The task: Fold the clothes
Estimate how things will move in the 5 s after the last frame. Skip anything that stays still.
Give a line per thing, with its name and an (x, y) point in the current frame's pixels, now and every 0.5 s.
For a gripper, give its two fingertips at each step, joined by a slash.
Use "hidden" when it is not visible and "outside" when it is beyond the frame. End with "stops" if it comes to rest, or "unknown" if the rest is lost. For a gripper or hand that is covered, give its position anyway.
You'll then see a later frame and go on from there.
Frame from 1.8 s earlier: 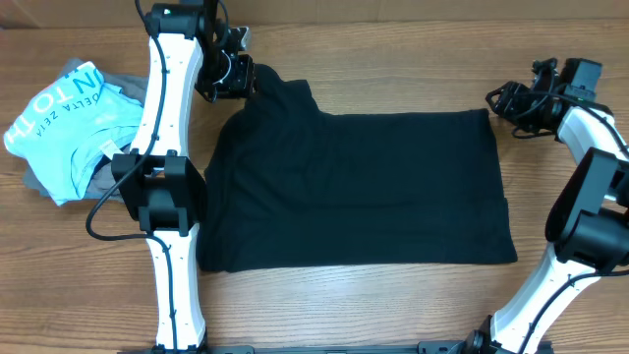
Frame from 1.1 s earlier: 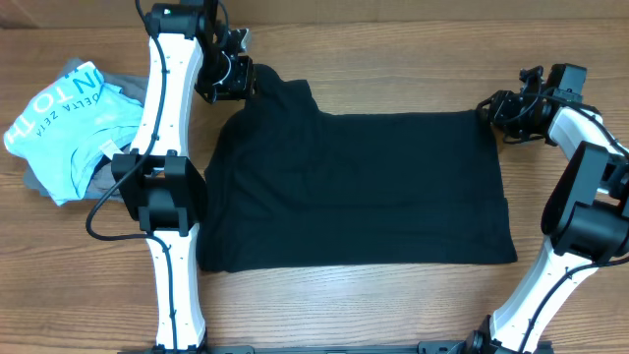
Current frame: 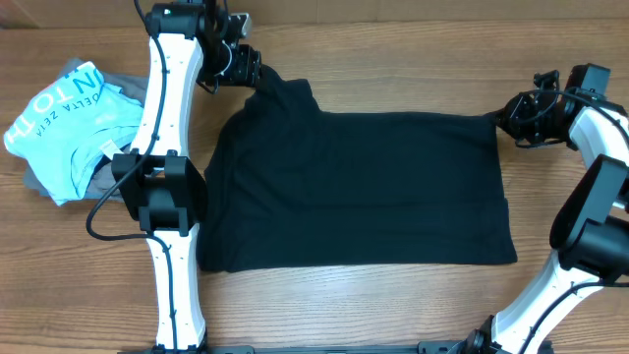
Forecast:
black t-shirt: (350, 185) (350, 185) (350, 185) (350, 184) (354, 186) (359, 190) (359, 198) (359, 206) (359, 211) (359, 215) (356, 217)
robot's left gripper: (238, 79)/(264, 78) (245, 80)/(270, 80) (265, 68)/(267, 68) (262, 66)/(262, 66) (250, 68)/(250, 68) (245, 104)/(245, 104) (247, 128)/(247, 128) (237, 162)/(237, 162) (234, 194)/(234, 194) (224, 203)/(224, 203) (217, 203)/(219, 203)
robot's right gripper: (491, 118)/(491, 118) (491, 110)/(491, 111) (490, 112)/(490, 112) (492, 114)/(492, 114) (512, 114)/(512, 114) (507, 122)/(507, 122) (516, 143)/(516, 143) (507, 163)/(508, 164) (520, 198)/(521, 199) (527, 219)/(527, 220) (532, 226)/(534, 228)

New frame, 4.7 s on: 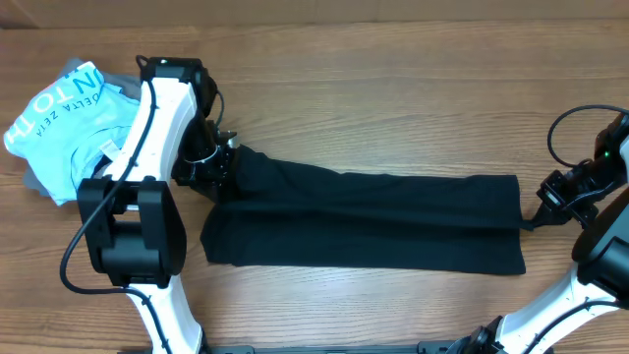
black t-shirt: (359, 216) (355, 217) (354, 217) (354, 217) (354, 217) (354, 217) (354, 217) (354, 217) (354, 217) (347, 215) (325, 209)
robot's left gripper: (220, 202)/(220, 202) (212, 203)/(222, 203) (209, 185)/(228, 185) (219, 187)/(237, 186) (234, 195)/(235, 195) (230, 189)/(238, 188) (234, 189)/(234, 188) (223, 185)/(240, 183) (227, 160)/(242, 158) (209, 162)/(209, 162) (206, 159)/(212, 156)
robot's right gripper: (530, 226)/(531, 226) (531, 224)/(536, 229) (515, 167)/(522, 178) (529, 122)/(535, 132) (526, 147)/(540, 165) (500, 179)/(513, 192) (506, 197)/(507, 197) (513, 196)/(513, 196) (513, 196)/(513, 196) (511, 194)/(514, 197) (492, 178)/(503, 191)

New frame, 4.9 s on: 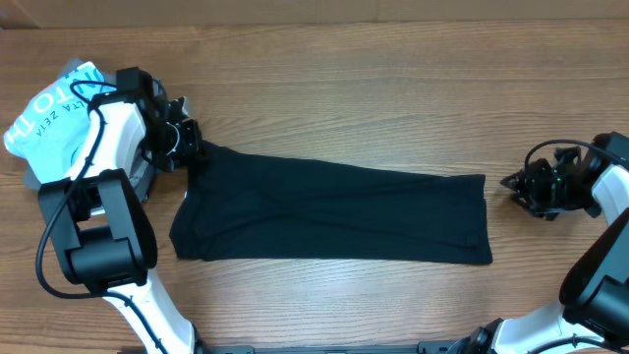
robot's left gripper: (204, 159)/(210, 156) (207, 159)/(212, 156) (208, 158)/(212, 157) (207, 159)/(212, 157) (207, 159)/(212, 157) (207, 159)/(212, 158) (210, 158)/(211, 158) (207, 171)/(223, 165) (214, 165)/(214, 164) (200, 155)/(213, 148) (188, 129)/(203, 121)
robot's right gripper: (499, 181)/(509, 195) (475, 185)/(481, 190) (484, 202)/(485, 203) (475, 217)/(488, 230) (475, 223)/(487, 235) (473, 237)/(473, 237) (492, 254)/(492, 254) (492, 251)/(492, 251) (491, 252)/(492, 252) (488, 238)/(496, 247) (473, 187)/(478, 192)

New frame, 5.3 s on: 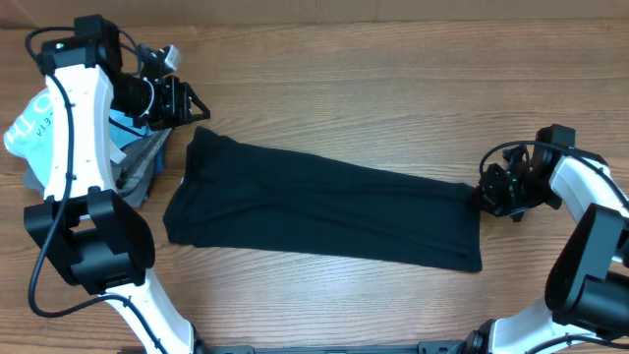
black t-shirt: (316, 203) (321, 200) (326, 197) (332, 194) (332, 193) (329, 185) (319, 169) (319, 167) (321, 167) (335, 169) (346, 168)
robot's left gripper: (193, 121)/(208, 115) (200, 125)/(216, 119) (193, 116)/(211, 111) (204, 137)/(223, 133) (250, 180)/(251, 180) (259, 148)/(259, 148) (244, 138)/(260, 134) (211, 100)/(231, 96) stops
robot's right gripper: (468, 201)/(468, 201) (479, 203)/(493, 217) (469, 203)/(472, 206) (479, 151)/(491, 166) (488, 141)/(500, 158) (485, 144)/(497, 161) (493, 155)/(512, 174) (466, 178)/(486, 197) (452, 190)/(461, 200) (464, 202)/(465, 203) (481, 193)/(481, 193)

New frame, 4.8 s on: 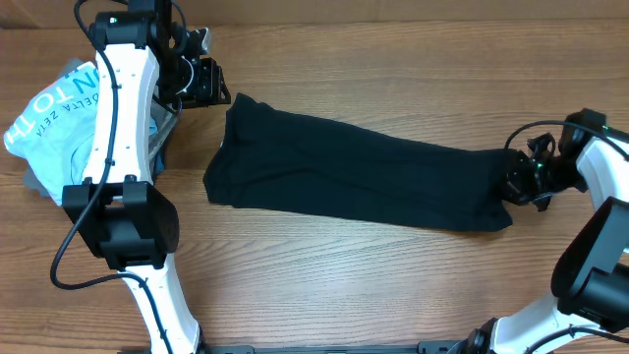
black t-shirt: (351, 168) (336, 168) (320, 166) (316, 166) stops
robot's right gripper: (489, 192)/(489, 192) (459, 187)/(459, 187) (425, 185)/(426, 185) (406, 182)/(407, 182) (383, 179)/(399, 184) (412, 172)/(423, 177) (357, 185)/(357, 185) (404, 182)/(406, 183) (346, 174)/(346, 174) (381, 167)/(383, 169) (356, 158)/(357, 159)

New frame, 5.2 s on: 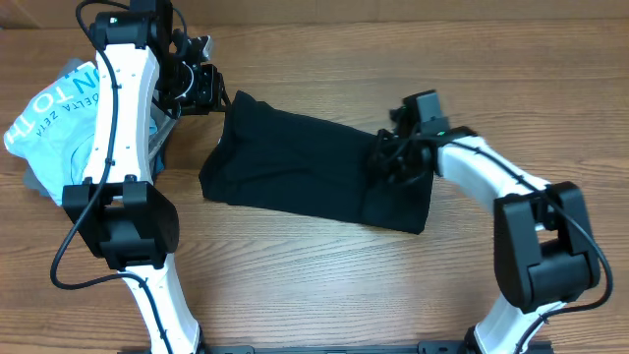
robot's left gripper: (209, 112)/(229, 108) (209, 111)/(230, 107) (209, 112)/(229, 108) (208, 113)/(231, 109) (271, 116)/(273, 116) (375, 161)/(376, 161) (363, 187)/(363, 187) (348, 165)/(350, 165) (391, 192)/(392, 192) (381, 196)/(381, 196) (346, 183)/(346, 183)
robot's right gripper: (362, 161)/(365, 163) (395, 161)/(400, 163) (352, 170)/(353, 170) (386, 147)/(404, 155) (433, 162)/(437, 165) (414, 184)/(417, 187) (414, 186)/(416, 187) (422, 180)/(424, 182) (428, 174)/(430, 175) (420, 178)/(421, 179) (419, 187)/(421, 188)

